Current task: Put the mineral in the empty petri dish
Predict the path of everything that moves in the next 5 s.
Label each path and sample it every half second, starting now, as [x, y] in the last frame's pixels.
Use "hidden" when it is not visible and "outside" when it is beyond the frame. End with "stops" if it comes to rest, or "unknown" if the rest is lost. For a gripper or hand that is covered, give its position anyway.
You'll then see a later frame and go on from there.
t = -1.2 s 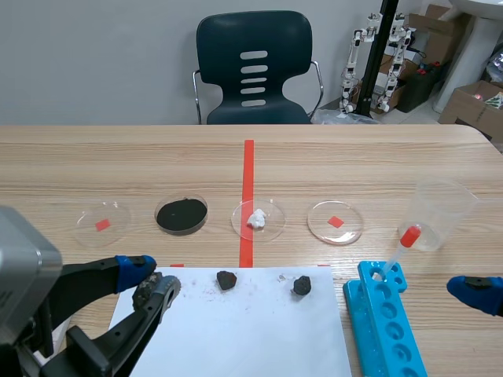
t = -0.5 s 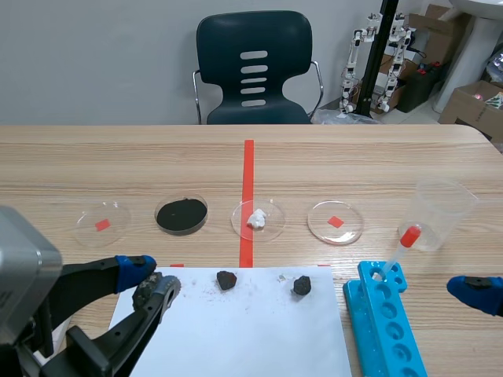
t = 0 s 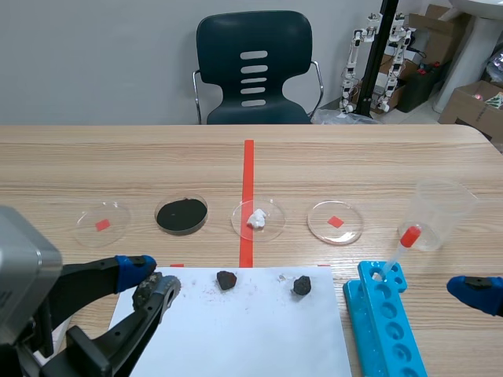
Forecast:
dark mineral chunk: [147, 290] [148, 283] [150, 258] hidden hidden hidden hidden [102, 221] stops
robot's left gripper: [156, 282] [156, 282] [157, 251] [136, 228] [117, 200] [100, 202] [104, 210] [106, 211] [115, 207] [106, 206] [106, 206]

